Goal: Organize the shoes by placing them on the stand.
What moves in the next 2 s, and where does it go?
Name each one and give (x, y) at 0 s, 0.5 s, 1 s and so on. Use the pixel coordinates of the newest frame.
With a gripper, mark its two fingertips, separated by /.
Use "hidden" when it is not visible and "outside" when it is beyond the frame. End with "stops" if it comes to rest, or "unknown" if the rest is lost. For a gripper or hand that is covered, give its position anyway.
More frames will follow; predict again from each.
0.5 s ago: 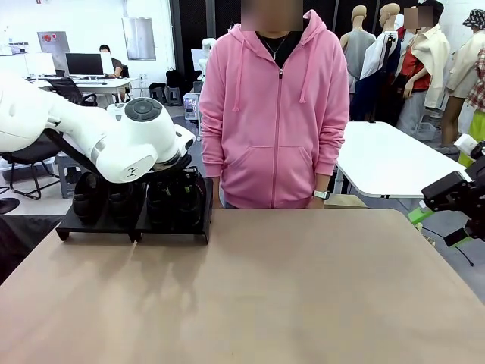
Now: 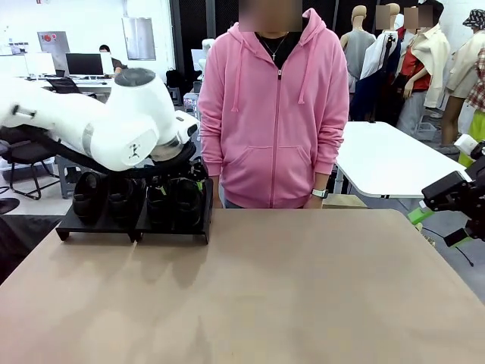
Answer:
robot's left gripper: (199, 187)/(167, 191) (174, 204)/(140, 214) (67, 186)/(44, 219) (73, 189)/(50, 221) (71, 188)/(47, 221)

